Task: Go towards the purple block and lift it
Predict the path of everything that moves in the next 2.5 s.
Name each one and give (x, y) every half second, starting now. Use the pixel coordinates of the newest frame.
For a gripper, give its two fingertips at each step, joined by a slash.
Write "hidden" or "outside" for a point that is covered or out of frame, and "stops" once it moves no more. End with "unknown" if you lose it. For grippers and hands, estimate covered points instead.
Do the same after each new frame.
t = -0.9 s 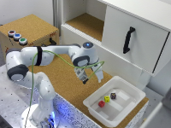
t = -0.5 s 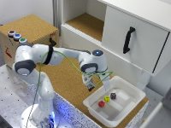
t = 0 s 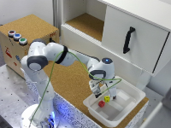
purple block: (113, 96) (113, 96) hidden (113, 95) (114, 93) (112, 83)
gripper: (112, 96)/(109, 88) (113, 97)/(110, 89) (114, 96)/(111, 89) (115, 95)/(113, 90) (115, 94)/(114, 91) (115, 83)/(113, 80)

